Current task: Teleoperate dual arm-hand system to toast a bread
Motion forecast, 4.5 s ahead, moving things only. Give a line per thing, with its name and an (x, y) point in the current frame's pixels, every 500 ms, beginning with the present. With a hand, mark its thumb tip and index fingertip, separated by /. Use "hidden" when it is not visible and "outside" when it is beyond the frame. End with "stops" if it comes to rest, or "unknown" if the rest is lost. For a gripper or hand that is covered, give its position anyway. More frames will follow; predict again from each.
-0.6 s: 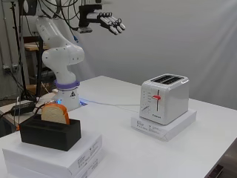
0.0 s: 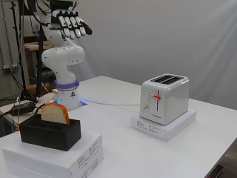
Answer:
slice of bread: (55, 120) (55, 120) (61, 114) (91, 85) (122, 56) (160, 65) (174, 71) (172, 81) stops
five-fingered robot hand: (90, 33)/(84, 34) (80, 64)/(68, 75) (76, 84)/(62, 102) (96, 64)/(93, 71) (117, 44)/(123, 40) (155, 57)/(166, 55) (171, 61)/(183, 63) (177, 66)/(184, 69) (168, 78)/(176, 90) (160, 90)/(167, 112)

